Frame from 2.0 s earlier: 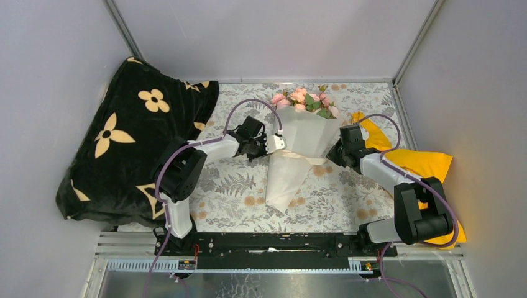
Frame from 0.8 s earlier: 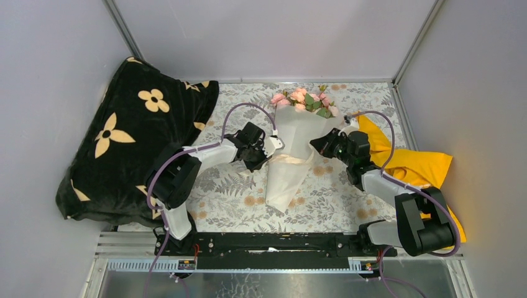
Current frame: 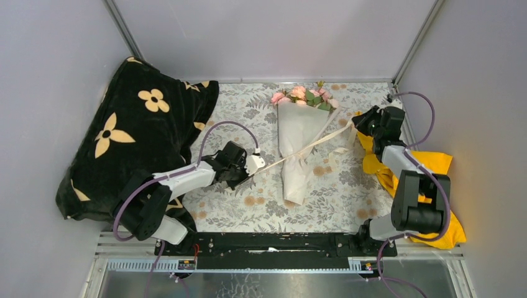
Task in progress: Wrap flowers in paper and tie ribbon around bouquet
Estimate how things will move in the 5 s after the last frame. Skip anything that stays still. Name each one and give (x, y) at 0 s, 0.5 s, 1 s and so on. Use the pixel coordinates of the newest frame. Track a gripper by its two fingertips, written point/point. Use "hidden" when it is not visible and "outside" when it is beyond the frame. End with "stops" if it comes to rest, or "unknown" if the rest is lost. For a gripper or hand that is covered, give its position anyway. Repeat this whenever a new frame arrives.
cream ribbon: (303, 151) (303, 151) (282, 158) (287, 164) (283, 168) (278, 169) (281, 167) (297, 163) stops
robot's left gripper: (241, 183)/(241, 183) (240, 185)/(240, 185) (266, 154)/(266, 154) (276, 160)/(276, 160) (279, 164)/(279, 164) (276, 160)/(276, 160) (276, 156)/(276, 157) (275, 155)/(278, 169) (287, 161)/(287, 161) stops
robot's right gripper: (355, 118)/(355, 118) (355, 123)/(355, 123) (338, 141)/(338, 141) (329, 136)/(343, 138) (294, 160)/(300, 146) (280, 166)/(282, 153) (278, 157)/(278, 157) (279, 146)/(279, 146) (280, 143)/(280, 143) (322, 136)/(336, 139) (327, 146)/(335, 147)

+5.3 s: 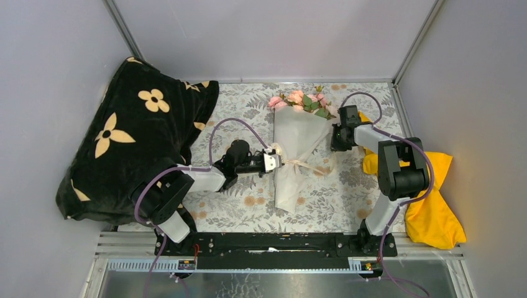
cream ribbon: (301, 164) (303, 157) (287, 155) (287, 161) (286, 160) (285, 160) (284, 160) (280, 164) (276, 167) (279, 167) (287, 169)
robot's left gripper: (285, 163)/(285, 163) (284, 171)/(284, 171) (283, 173)/(283, 173) (283, 174)/(283, 174) (282, 171)/(282, 171) (282, 171)/(282, 171) (281, 163)/(283, 175) (263, 151)/(264, 166) (263, 159)/(262, 167) (257, 170)/(257, 170) (280, 199)/(280, 199)
robot's right gripper: (332, 150)/(332, 150) (288, 118)/(288, 118) (258, 140)/(267, 133) (285, 177)/(292, 165) (275, 176)/(284, 170) (274, 179)/(283, 175) (283, 176)/(283, 176) (283, 174)/(283, 174) (285, 175)/(285, 175) (287, 160)/(287, 160) (283, 153)/(283, 153)

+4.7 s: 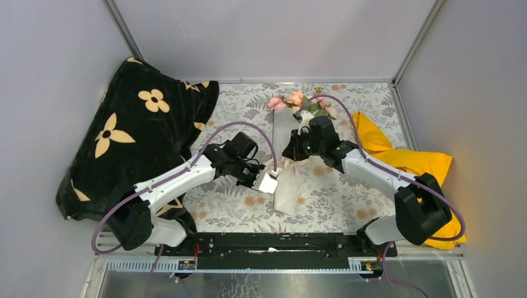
cream ribbon: (282, 165) (291, 171) (313, 179) (317, 183) (323, 193) (320, 193) (320, 193) (320, 193) (318, 191) stops
robot's left gripper: (262, 185)/(262, 185) (305, 212)/(305, 212) (334, 212)/(334, 212) (332, 202)/(332, 202) (318, 183)/(312, 208) (284, 160)/(294, 176) (296, 158)/(305, 166) (306, 159)/(306, 159) (301, 165)/(301, 165) stops
robot's right gripper: (283, 153)/(283, 153) (284, 148)/(284, 148) (287, 148)/(287, 148) (288, 151)/(288, 151) (291, 151)/(291, 151) (291, 148)/(291, 148) (291, 153)/(291, 153) (292, 150)/(292, 150) (307, 149)/(314, 149) (304, 175)/(315, 174) (310, 180)/(314, 180)

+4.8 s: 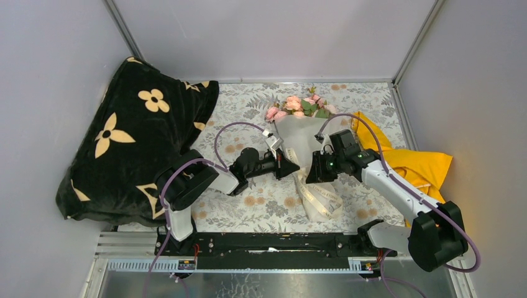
cream ribbon: (316, 189) (316, 189) (316, 189) (316, 189) (315, 189) (313, 189) (310, 189) (307, 189) stops
robot's right gripper: (307, 181)/(309, 181) (306, 175)/(311, 174) (295, 186)/(301, 184) (298, 187)/(300, 186) (304, 182)/(304, 182) (313, 183)/(326, 183) (306, 192)/(306, 192) (293, 183)/(297, 182) (296, 179)/(304, 178) (304, 209)/(313, 209) (306, 208)/(313, 208)

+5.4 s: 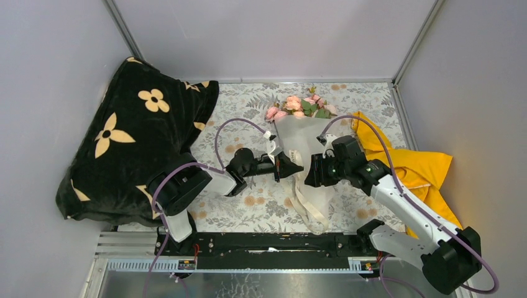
cream ribbon: (306, 193) (305, 194) (304, 194) (303, 194) (301, 195) (299, 195) (296, 193) (294, 194) (295, 196) (292, 197) (291, 198)
robot's left gripper: (304, 166)/(304, 166) (303, 163)/(303, 163) (302, 163)/(302, 163) (302, 163)/(302, 163) (295, 186)/(295, 186) (287, 195)/(278, 206) (281, 194)/(266, 205) (278, 182)/(275, 196) (294, 175)/(300, 188) (298, 177)/(304, 187) (302, 181)/(302, 181)
robot's right gripper: (305, 182)/(314, 180) (308, 197)/(316, 197) (303, 209)/(311, 209) (306, 211)/(306, 211) (309, 191)/(309, 191) (308, 185)/(308, 185) (306, 183)/(306, 183) (304, 180)/(304, 180) (302, 177)/(302, 177) stops

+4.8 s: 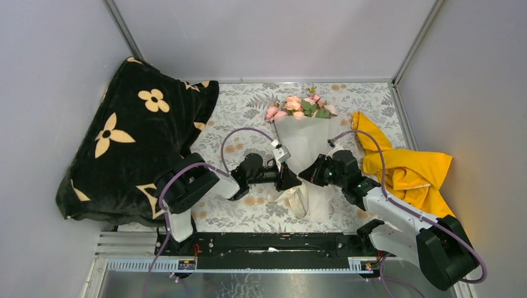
robot's right gripper: (300, 174)/(300, 174) (300, 170)/(304, 171) (293, 165)/(300, 163) (293, 174)/(299, 172) (298, 173)/(298, 173) (297, 170)/(297, 170) (295, 157)/(300, 155) (300, 163)/(301, 163) (296, 172)/(297, 172) stops

